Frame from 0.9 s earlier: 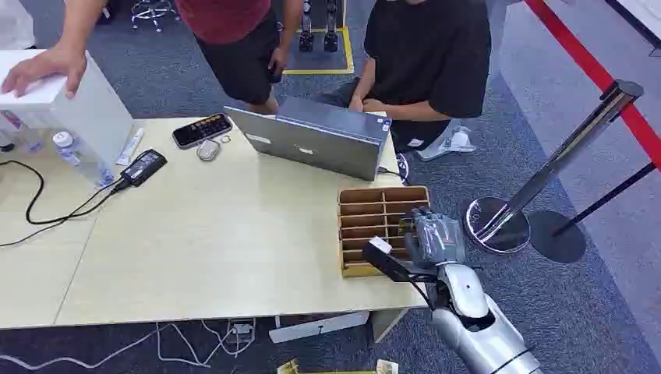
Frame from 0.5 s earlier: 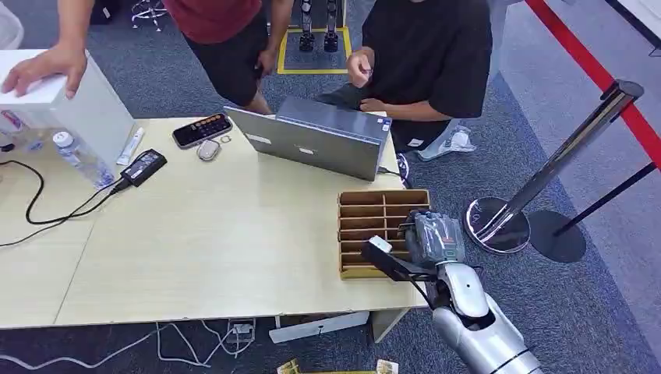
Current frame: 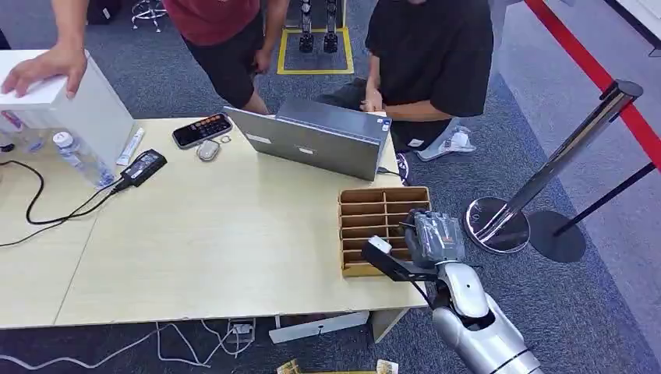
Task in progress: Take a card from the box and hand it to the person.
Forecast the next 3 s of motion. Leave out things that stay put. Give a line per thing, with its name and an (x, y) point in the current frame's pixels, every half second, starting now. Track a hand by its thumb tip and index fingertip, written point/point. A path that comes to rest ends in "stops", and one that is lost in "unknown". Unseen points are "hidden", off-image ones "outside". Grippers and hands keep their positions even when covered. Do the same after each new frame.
five-fingered robot hand: (407, 233)/(403, 225) (411, 223)/(407, 214) (434, 188)/(430, 176) (445, 155)/(441, 143) (449, 147)/(447, 134) (449, 158)/(448, 145) (444, 186)/(460, 124)
left hand of person in black shirt: (377, 107)/(371, 112) (362, 108)/(356, 113) (360, 107)/(355, 113) (362, 108)/(357, 114) (364, 108)/(358, 114) (364, 108)/(358, 114) (355, 93)/(349, 101)
right hand of person in black shirt: (367, 103)/(362, 108) (365, 102)/(359, 108) (364, 102)/(358, 108) (381, 99)/(373, 106) (442, 163)/(452, 172) (444, 161)/(454, 168) (411, 102)/(402, 107)

